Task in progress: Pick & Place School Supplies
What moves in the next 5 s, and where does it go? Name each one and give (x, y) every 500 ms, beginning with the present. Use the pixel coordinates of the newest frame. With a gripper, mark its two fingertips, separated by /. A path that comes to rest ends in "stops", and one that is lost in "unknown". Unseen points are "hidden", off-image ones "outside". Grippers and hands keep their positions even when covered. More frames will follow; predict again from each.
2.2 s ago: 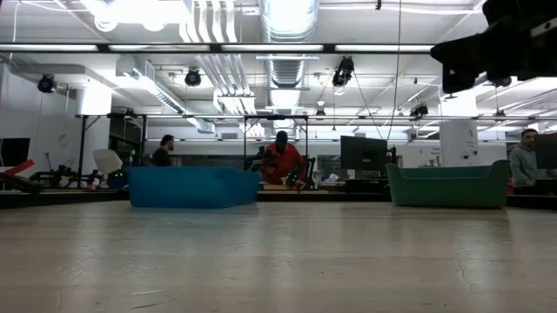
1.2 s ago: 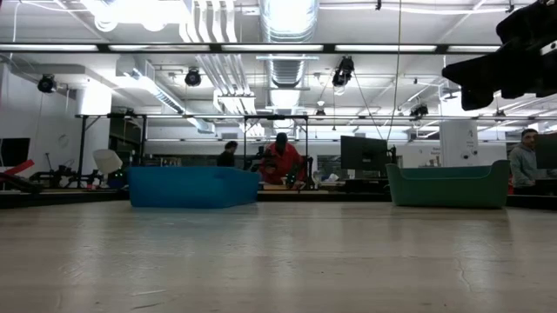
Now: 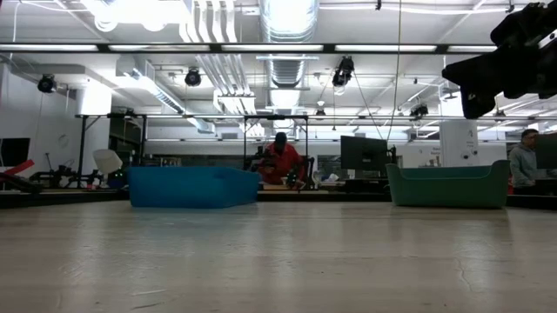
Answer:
robot's left gripper: outside outside outside outside outside outside (162, 37)/(135, 21) (152, 57)/(124, 47) (138, 50)/(108, 40) (127, 47)/(95, 37) (127, 50)/(95, 38)

